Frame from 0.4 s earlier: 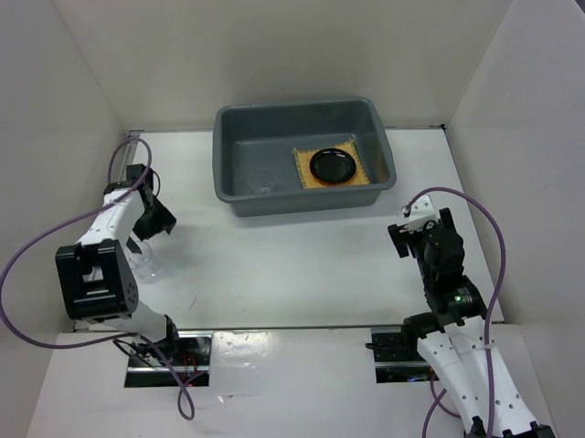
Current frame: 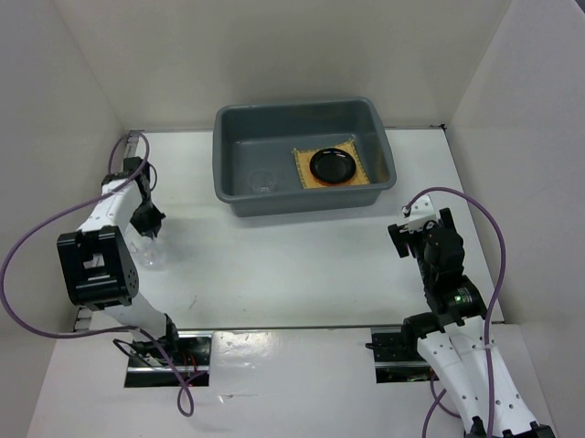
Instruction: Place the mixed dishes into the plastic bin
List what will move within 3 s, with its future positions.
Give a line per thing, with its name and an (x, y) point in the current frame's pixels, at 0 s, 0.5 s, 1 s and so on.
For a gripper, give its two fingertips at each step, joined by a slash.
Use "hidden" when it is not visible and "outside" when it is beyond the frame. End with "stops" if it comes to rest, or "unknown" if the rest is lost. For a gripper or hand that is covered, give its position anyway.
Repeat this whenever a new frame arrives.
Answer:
clear plastic cup: (149, 251) (173, 158) (209, 112) (254, 151) (262, 172) stops
robot's left gripper: (153, 236)/(153, 236) (128, 103)/(128, 103) (237, 100)/(237, 100) (267, 151)/(267, 151) (257, 163)/(278, 163) (188, 120)/(221, 113) (161, 193)/(196, 186)
robot's right gripper: (404, 230)/(437, 220) (403, 230)/(436, 220) (402, 231)/(434, 220) (402, 231)/(435, 220) (401, 231)/(435, 220) (406, 230)/(441, 222) (392, 231)/(426, 219)

